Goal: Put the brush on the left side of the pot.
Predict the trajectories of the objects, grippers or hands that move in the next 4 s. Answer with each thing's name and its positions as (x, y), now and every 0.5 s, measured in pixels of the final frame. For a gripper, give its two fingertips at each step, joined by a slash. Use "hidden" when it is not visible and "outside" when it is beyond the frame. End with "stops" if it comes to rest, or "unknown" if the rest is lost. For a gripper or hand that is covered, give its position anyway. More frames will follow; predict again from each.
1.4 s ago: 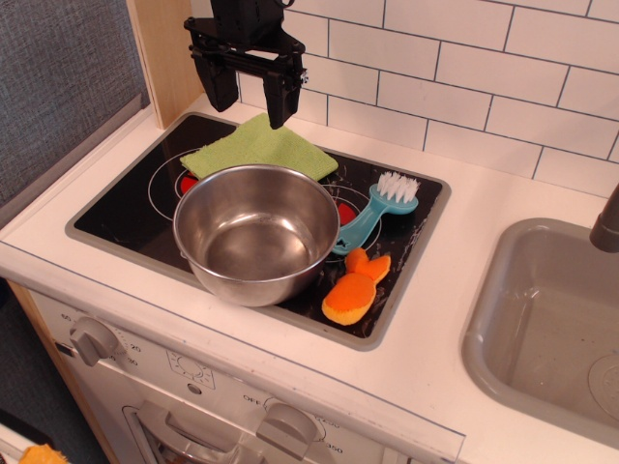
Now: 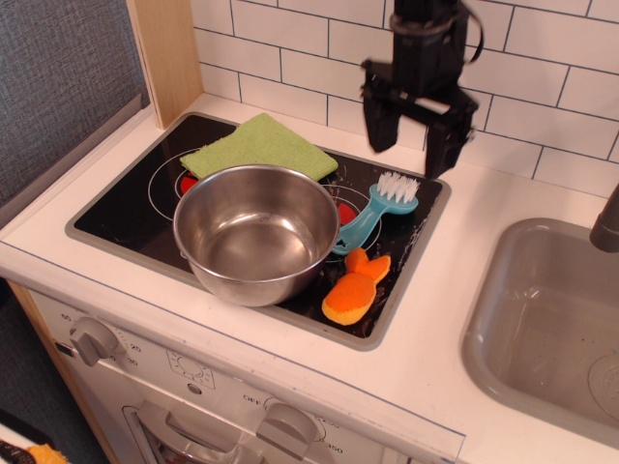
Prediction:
teal dish brush: (378, 211) (374, 212) (380, 222) (400, 162) (288, 138) (141, 135) (117, 167) (107, 191) (130, 207)
black robot gripper: (381, 150)/(433, 178) (363, 193)/(415, 220) (368, 206)/(410, 227) (388, 142)/(427, 154) (282, 118)/(319, 129) (142, 116)/(178, 129) (120, 149)/(157, 162) (113, 169)/(145, 186) (117, 158)/(157, 180)

